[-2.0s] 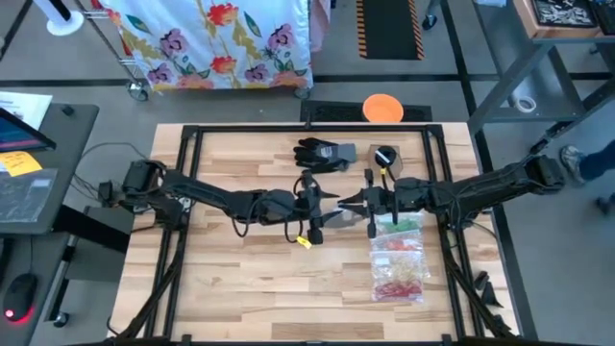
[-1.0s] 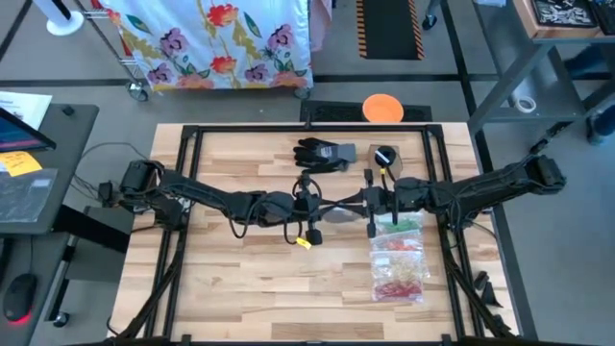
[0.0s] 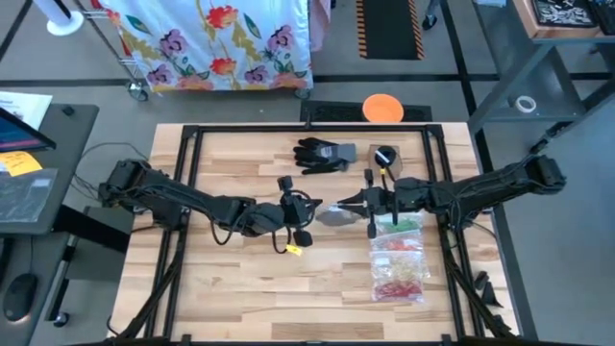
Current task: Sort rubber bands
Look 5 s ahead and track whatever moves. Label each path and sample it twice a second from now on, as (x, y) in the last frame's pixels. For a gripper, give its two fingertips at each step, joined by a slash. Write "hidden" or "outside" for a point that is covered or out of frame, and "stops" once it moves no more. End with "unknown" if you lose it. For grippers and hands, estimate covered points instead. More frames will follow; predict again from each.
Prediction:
clear bag of black rubber bands: (339, 214) (339, 214) (340, 214) (340, 214) (338, 213) (330, 211) (315, 208) (313, 207) (318, 212) (326, 210) (327, 217)
robot's left gripper: (323, 201)/(323, 201) (324, 207)/(324, 209) (329, 198)/(332, 214) (332, 199)/(335, 214) (333, 206)/(333, 206) (325, 202)/(325, 202) (299, 195)/(299, 195) (296, 195)/(296, 195) (304, 200)/(304, 200) (318, 204)/(318, 204) (319, 204)/(319, 204)

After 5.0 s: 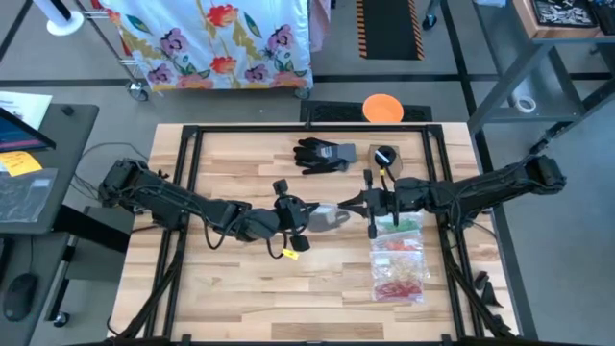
clear bag of black rubber bands: (327, 217) (340, 212) (360, 241) (379, 270) (399, 299) stops
robot's left gripper: (319, 204)/(319, 204) (320, 207)/(321, 212) (318, 206)/(320, 217) (309, 211)/(312, 222) (315, 226)/(316, 238) (315, 225)/(316, 237) (315, 229)/(316, 241) (308, 233)/(309, 245) (291, 223)/(289, 235) (273, 193)/(272, 205) (246, 203)/(245, 215)
robot's right gripper: (338, 206)/(338, 205) (347, 202)/(347, 202) (392, 253)/(392, 253) (408, 312)/(408, 312) (400, 276)/(401, 275) (401, 276)/(401, 273) (402, 284)/(403, 274) (412, 267)/(412, 255) (384, 263)/(383, 252) (380, 193)/(380, 184) (394, 199)/(393, 191)

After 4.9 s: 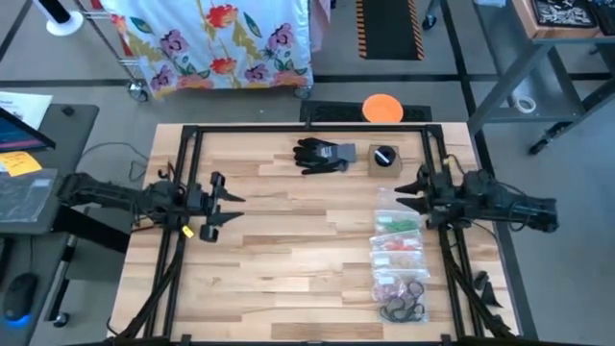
robot's right gripper: (400, 197)/(398, 189) (389, 198)/(388, 190) stops

